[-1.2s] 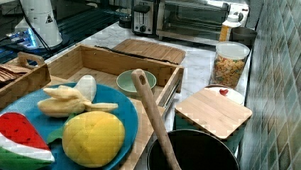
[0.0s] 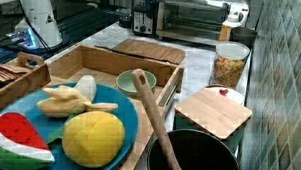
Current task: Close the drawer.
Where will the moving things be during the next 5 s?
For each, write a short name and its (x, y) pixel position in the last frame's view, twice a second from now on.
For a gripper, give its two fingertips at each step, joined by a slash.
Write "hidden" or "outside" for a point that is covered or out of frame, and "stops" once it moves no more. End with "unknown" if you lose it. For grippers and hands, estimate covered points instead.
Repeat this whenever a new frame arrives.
wooden drawer with black handle: (115, 77) (115, 77) (115, 77) (115, 77) (115, 77) (115, 77) (115, 77) (112, 80) (106, 87) (95, 99) (85, 110)
light green bowl: (136, 83) (136, 83) (136, 83) (136, 83) (136, 83) (136, 83) (136, 83) (133, 86) (131, 88) hidden hidden
black robot gripper: outside outside outside outside (141, 47)/(142, 46) (140, 53)/(142, 52) (140, 59)/(142, 57) (134, 62)/(136, 60) (127, 67)/(128, 66) (116, 77)/(118, 76) (105, 87)/(107, 86)

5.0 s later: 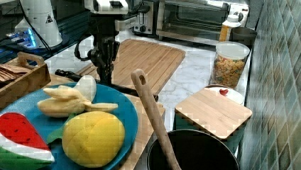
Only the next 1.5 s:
wooden drawer with black handle: (85, 110) (83, 113) (81, 115) (79, 117)
black robot gripper: (105, 87)/(107, 86) (104, 89)/(106, 88) (102, 91)/(104, 89) (101, 92)/(103, 91)

